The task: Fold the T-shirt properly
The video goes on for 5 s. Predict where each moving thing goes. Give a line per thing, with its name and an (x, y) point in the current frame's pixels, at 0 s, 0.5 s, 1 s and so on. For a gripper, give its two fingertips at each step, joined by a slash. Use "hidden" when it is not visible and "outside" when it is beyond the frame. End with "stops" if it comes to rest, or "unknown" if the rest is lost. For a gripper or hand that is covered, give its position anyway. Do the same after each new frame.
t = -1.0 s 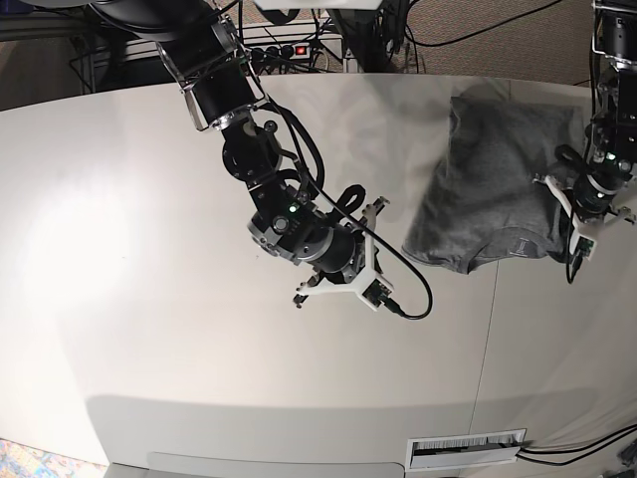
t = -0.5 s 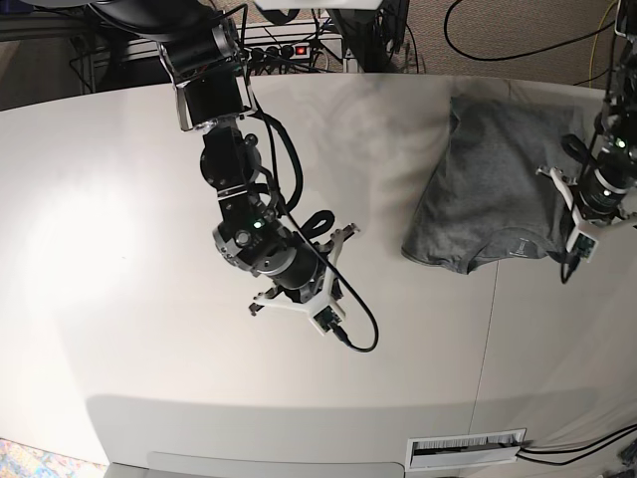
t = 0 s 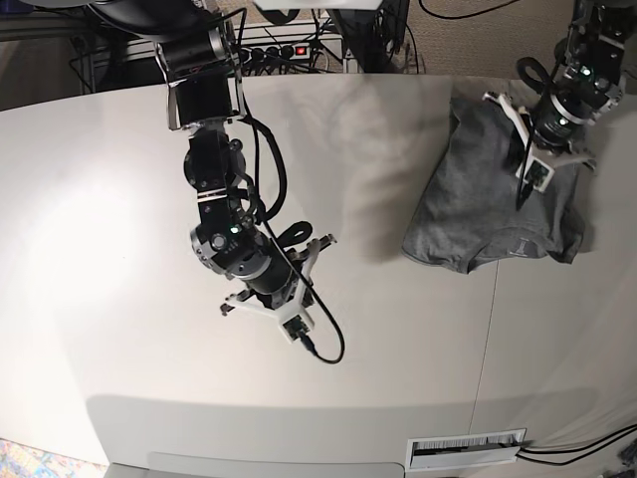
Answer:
grey T-shirt: (504, 185) (512, 221) (524, 237) (527, 240) (527, 237) (530, 245) stops
robot's left gripper: (508, 176)/(507, 176) (508, 206)/(508, 206) (518, 255)/(517, 255) (513, 238)/(513, 237) (542, 194)/(541, 193) (551, 223)/(550, 222) (553, 247)/(552, 246) (591, 197)/(590, 196) (587, 101)/(586, 101) (567, 31)/(566, 31) outside
robot's right gripper: (303, 291)/(302, 291) (294, 296)/(293, 296) (290, 289)/(290, 290) (282, 291)/(281, 291) (282, 291)/(282, 291) (282, 292)/(282, 292) (268, 296)/(267, 296) (208, 214)/(207, 214) (210, 108)/(209, 109) outside outside

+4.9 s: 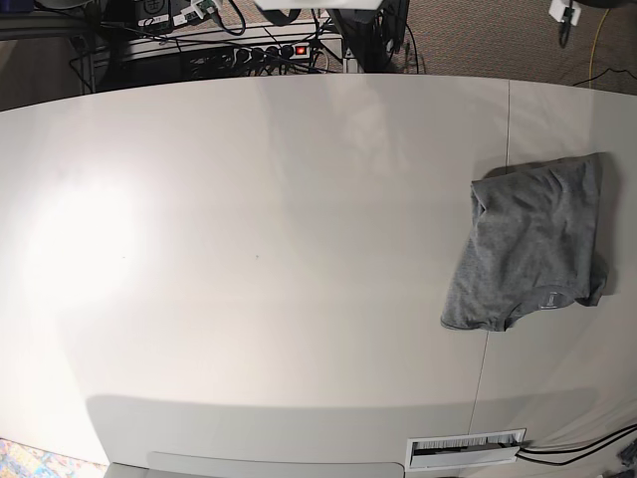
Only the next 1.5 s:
robot's left gripper: outside outside (443, 14)/(442, 14) (409, 13)/(409, 13)
robot's right gripper: outside outside (236, 2)/(236, 2) (238, 13)/(238, 13)

